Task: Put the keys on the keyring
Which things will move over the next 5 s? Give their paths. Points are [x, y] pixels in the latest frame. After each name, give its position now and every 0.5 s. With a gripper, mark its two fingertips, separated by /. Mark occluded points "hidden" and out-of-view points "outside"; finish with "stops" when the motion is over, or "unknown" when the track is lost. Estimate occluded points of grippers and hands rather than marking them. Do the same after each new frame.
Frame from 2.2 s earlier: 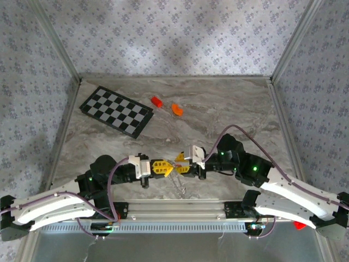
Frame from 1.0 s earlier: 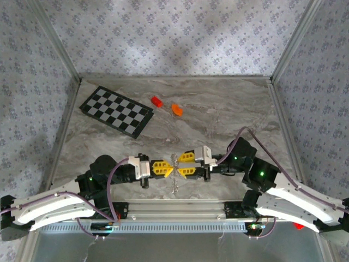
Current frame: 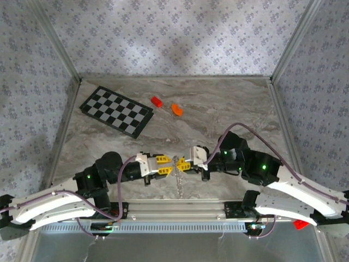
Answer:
robot's left gripper: [172, 161]/[173, 166] [172, 162]/[173, 167] [175, 165]/[176, 171] [175, 166]/[176, 171] [175, 168]/[175, 168] [173, 168]/[173, 168] stops
robot's right gripper: [178, 166]/[178, 166] [181, 169]/[181, 169] [178, 168]/[178, 168] [179, 171]/[179, 171] [179, 170]/[179, 170] [179, 173]/[178, 168] [177, 170]/[177, 168] [178, 172]/[177, 169] [179, 173]/[179, 172] [177, 173]/[177, 172] [183, 172]/[184, 162]

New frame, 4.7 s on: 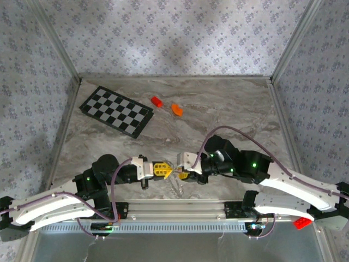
large metal keyring with small rings: [173, 177] [172, 176] [172, 176] [173, 176] [176, 174] [179, 172] [178, 172] [177, 174] [175, 173] [175, 174] [175, 176]
robot's left gripper: [172, 169]/[172, 169] [171, 169]/[171, 169] [171, 170]/[171, 170] [171, 169]/[171, 169] [169, 165]/[170, 169] [170, 161]/[172, 169] [174, 162]/[175, 169] [174, 163]/[175, 168] [175, 166]/[175, 166] stops
robot's right gripper: [178, 175]/[178, 169] [180, 172]/[180, 162] [175, 172]/[175, 165] [173, 170]/[173, 169] [176, 169]/[176, 169] [180, 167]/[180, 167] [179, 166]/[179, 166] [178, 168]/[178, 168] stops

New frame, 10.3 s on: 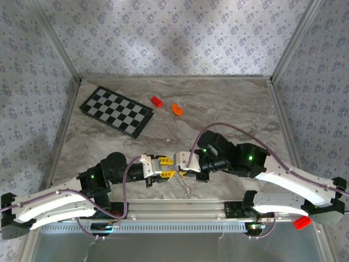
large metal keyring with small rings: [180, 178] [179, 177] [178, 177] [179, 177] [179, 176] [177, 176] [174, 177] stops
robot's left gripper: [173, 163]/[175, 171] [176, 164]/[178, 172] [177, 166]/[178, 171] [177, 167]/[178, 169] [177, 167]/[178, 169] [177, 167]/[177, 167] [173, 168]/[173, 168] stops
robot's right gripper: [180, 171]/[180, 171] [181, 170]/[181, 170] [181, 170]/[181, 170] [181, 170]/[181, 170] [181, 170]/[181, 170] [180, 169]/[180, 167] [183, 173]/[184, 163] [181, 171]/[181, 164] [178, 170]/[178, 169] stops

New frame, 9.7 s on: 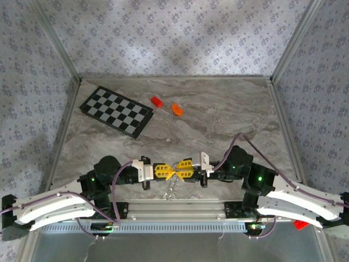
key with red tag: [177, 179] [177, 178] [178, 179] [184, 176] [185, 176] [183, 176] [182, 175] [181, 175] [178, 174] stops
robot's left gripper: [174, 170]/[174, 170] [174, 170]/[174, 170] [173, 167]/[174, 171] [172, 163]/[174, 171] [176, 165]/[177, 172] [178, 164]/[179, 171] [176, 164]/[177, 169] [176, 167]/[176, 167] [174, 167]/[174, 167] [172, 170]/[172, 170] [172, 170]/[172, 170]
robot's right gripper: [176, 173]/[176, 168] [176, 172]/[176, 169] [178, 172]/[178, 171] [183, 169]/[183, 169] [185, 171]/[185, 171] [183, 171]/[183, 171] [180, 170]/[180, 169] [179, 169]/[179, 169] [182, 174]/[182, 165] [179, 172]/[180, 164] [178, 171]/[178, 167]

